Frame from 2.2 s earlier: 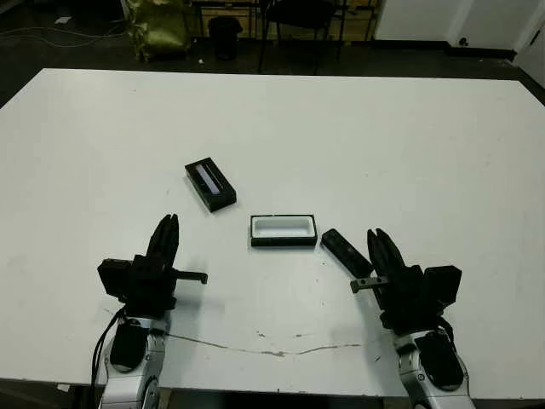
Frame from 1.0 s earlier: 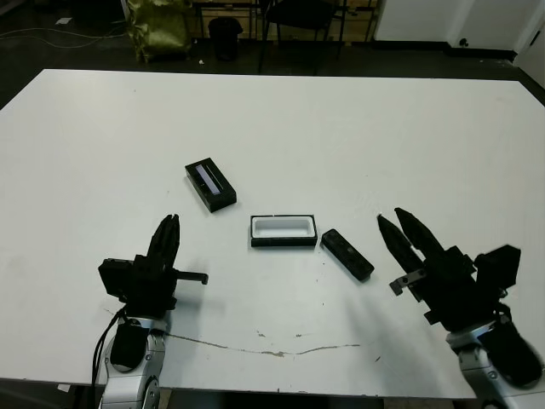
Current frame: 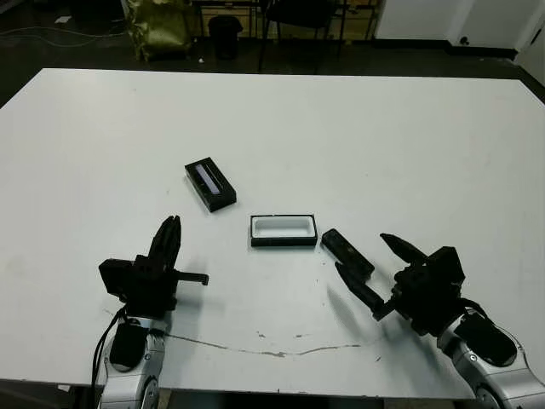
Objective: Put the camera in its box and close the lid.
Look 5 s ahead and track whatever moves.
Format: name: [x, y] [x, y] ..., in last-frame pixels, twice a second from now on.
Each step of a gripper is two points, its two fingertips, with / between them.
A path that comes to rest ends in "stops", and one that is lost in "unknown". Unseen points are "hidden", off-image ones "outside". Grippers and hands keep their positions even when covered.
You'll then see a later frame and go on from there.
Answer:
small black camera: [347, 255] [347, 255] [347, 254] [353, 257] [373, 231] [361, 176] [313, 172] [301, 197] [290, 207] [284, 209] [283, 214]
right gripper: [336, 262]/[380, 234] [333, 272]/[374, 244] [336, 268]/[363, 246] [346, 263]/[361, 246] [366, 241]/[381, 223] [356, 187]/[368, 167] [310, 183]/[315, 162] [300, 206]/[301, 186] [291, 216]/[290, 196] [284, 218]/[284, 198] [283, 224]/[283, 203]

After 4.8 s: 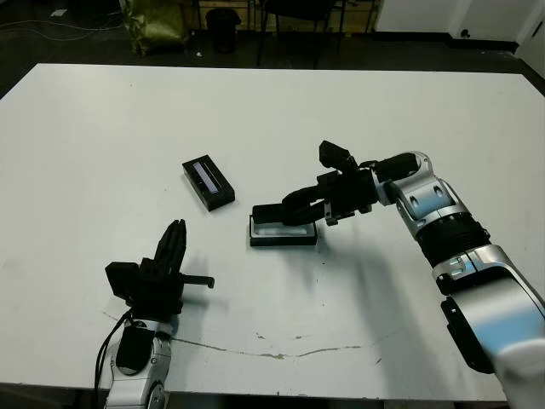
small black camera: [282, 212] [284, 216] [283, 224] stops
left gripper: [176, 221]/[183, 220] [176, 220]/[183, 219] [176, 219]/[183, 218] [175, 220]/[182, 219] [175, 221]/[182, 220] [176, 221]/[183, 221] [176, 219]/[183, 218] [171, 208]/[178, 208] [180, 177]/[186, 179] [210, 116]/[215, 121] [220, 99]/[222, 106]
right gripper: [282, 222]/[282, 202] [285, 226]/[284, 205] [284, 232]/[284, 212] [282, 233]/[280, 212] [282, 241]/[277, 212] [287, 255]/[276, 213] [300, 257]/[290, 205] [316, 223]/[336, 184] [326, 207]/[356, 182] [325, 219]/[339, 207] [322, 224]/[330, 219]

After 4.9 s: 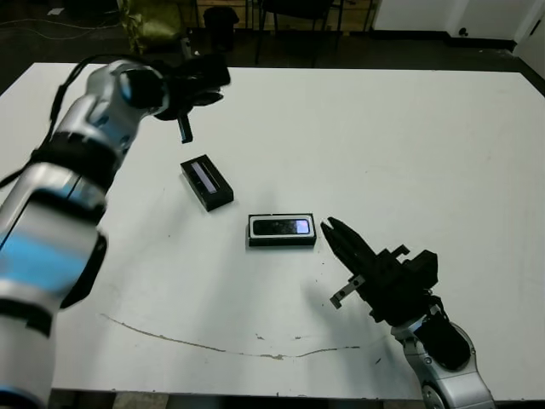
black box lid: [209, 184] [209, 184] [209, 184] [202, 186] [195, 187] [183, 188] [179, 188] stops
left gripper: [220, 89]/[223, 97] [220, 136]/[218, 143] [221, 175]/[216, 181] [226, 185]/[221, 192] [221, 189]/[216, 195] [209, 190]/[204, 195] [211, 191]/[206, 195] [219, 187]/[214, 192] [257, 94]/[258, 101] [229, 13]/[237, 18] [145, 124]/[151, 122]
right gripper: [321, 222]/[329, 217] [326, 231]/[333, 226] [330, 238]/[337, 233] [327, 241]/[334, 236] [325, 238]/[332, 234] [321, 238]/[329, 233] [319, 237]/[326, 233] [315, 238]/[322, 233] [312, 239]/[319, 234] [307, 240]/[314, 236] [298, 250]/[305, 245]

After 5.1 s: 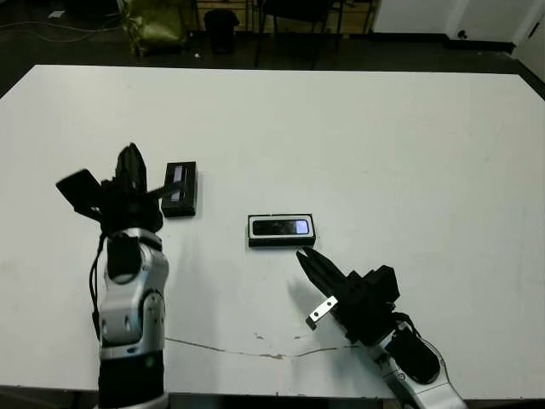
left gripper: [128, 147]/[134, 143] [158, 186]/[164, 183] [181, 190]/[189, 189] [160, 177]/[203, 176] [153, 170]/[217, 170] [147, 179]/[210, 174] [138, 181]/[202, 174] [142, 187]/[205, 182] [145, 193]/[207, 188] [147, 195]/[205, 187] [162, 194]/[199, 185]

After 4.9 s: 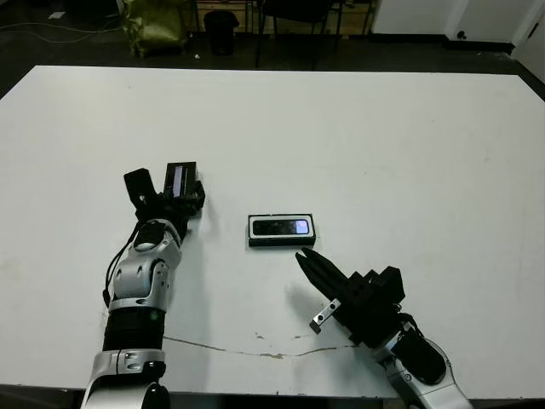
black box lid: [179, 188] [175, 189] [169, 189] [161, 188] stops
left gripper: [154, 193]/[199, 181] [174, 195]/[192, 193] [170, 193]/[179, 194] [164, 189]/[171, 191] [185, 180]/[191, 183] [179, 167]/[192, 177] [148, 161]/[174, 180] [145, 191]/[185, 209] [134, 192]/[185, 211] [129, 183]/[184, 205] [125, 184]/[179, 205]

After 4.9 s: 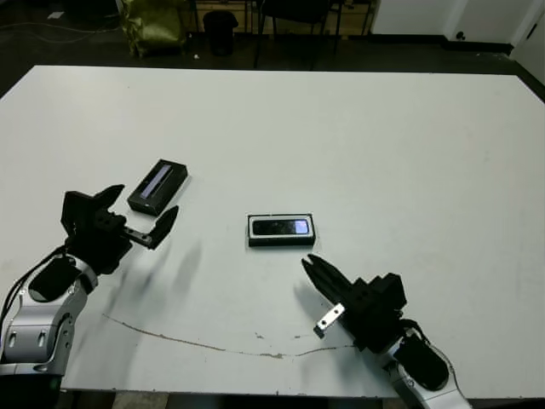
left gripper: [124, 185]/[179, 205] [126, 182]/[178, 202] [125, 184]/[176, 202] [122, 188]/[172, 203] [121, 186]/[169, 202] [121, 182]/[168, 200] [124, 180]/[171, 198] [127, 180]/[170, 198] [126, 181]/[169, 200] [130, 182]/[172, 201] [137, 186]/[175, 204]

